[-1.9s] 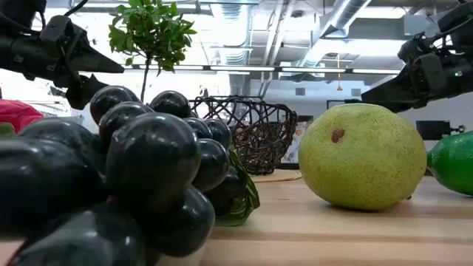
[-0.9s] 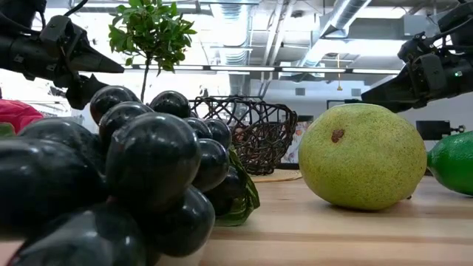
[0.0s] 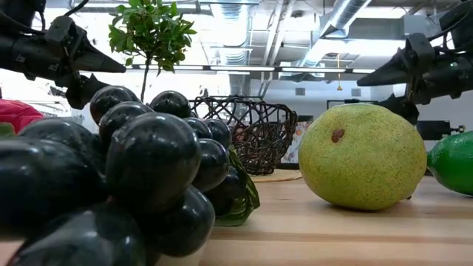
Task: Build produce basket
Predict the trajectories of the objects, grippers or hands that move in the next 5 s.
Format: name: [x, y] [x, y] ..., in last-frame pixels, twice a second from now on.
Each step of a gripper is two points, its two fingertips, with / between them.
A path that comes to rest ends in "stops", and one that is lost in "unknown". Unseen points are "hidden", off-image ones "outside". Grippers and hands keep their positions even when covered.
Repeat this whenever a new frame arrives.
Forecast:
robot's left gripper: [126, 92]/[126, 72] [123, 93]/[130, 74] [125, 91]/[130, 69] [131, 43]/[121, 6] [105, 57]/[95, 14] outside outside outside outside outside outside

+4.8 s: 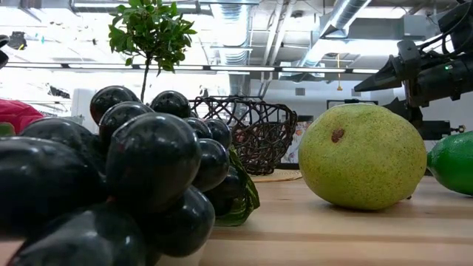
pinkish red round fruit: hidden [1, 86] [41, 35] hidden hidden hidden hidden [185, 40] [198, 76] [215, 118] hidden
robot's left gripper: outside outside [67, 10]/outside outside outside outside outside [177, 38]/[184, 31] [189, 73]/[195, 70] [206, 121]/[209, 125] [206, 132]/[207, 141]

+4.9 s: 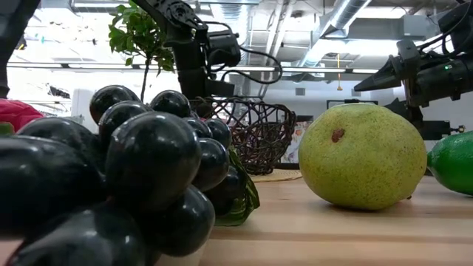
green lime: [463, 163] [463, 163] [463, 163] [463, 163] [463, 163] [459, 162] [442, 132] [402, 67] hidden hidden hidden
robot's left gripper: [204, 133]/[205, 141] [216, 120]/[218, 129] [223, 73]/[222, 68] [178, 7]/outside [154, 10]/outside [150, 26]/outside [156, 19]/outside outside outside outside outside
robot's right gripper: [355, 90]/[364, 115] [355, 90]/[364, 115] [352, 56]/[358, 83] [377, 75]/[380, 97] outside outside/[452, 152] [467, 159]/[452, 155] [366, 7]/[363, 47] outside outside outside

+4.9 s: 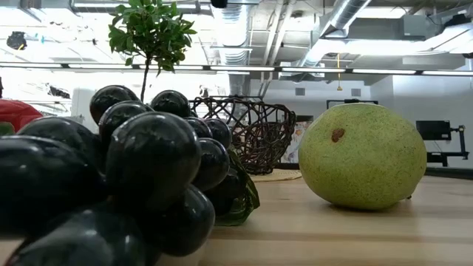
robot's right gripper: outside outside outside outside outside outside outside outside outside/[293, 0] stops

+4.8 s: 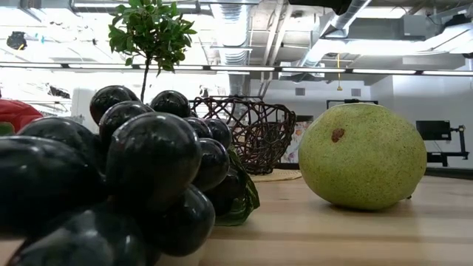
green lime: hidden hidden [214, 44] [224, 75] [239, 127] [242, 145] [242, 149] stops
robot's left gripper: outside outside [204, 12]/outside [223, 85]/[234, 77] [236, 124]/[248, 125] [231, 128]/[245, 135] [240, 102]/[252, 103] [225, 3]/outside outside outside outside
robot's right gripper: outside/[293, 1] outside/[293, 1] outside/[293, 3] outside/[290, 9] outside/[290, 12] outside/[291, 13] [313, 22]/[316, 54] [357, 124]/[346, 135] [375, 144]/[361, 151] [357, 116]/[350, 128] [315, 6]/[314, 35]

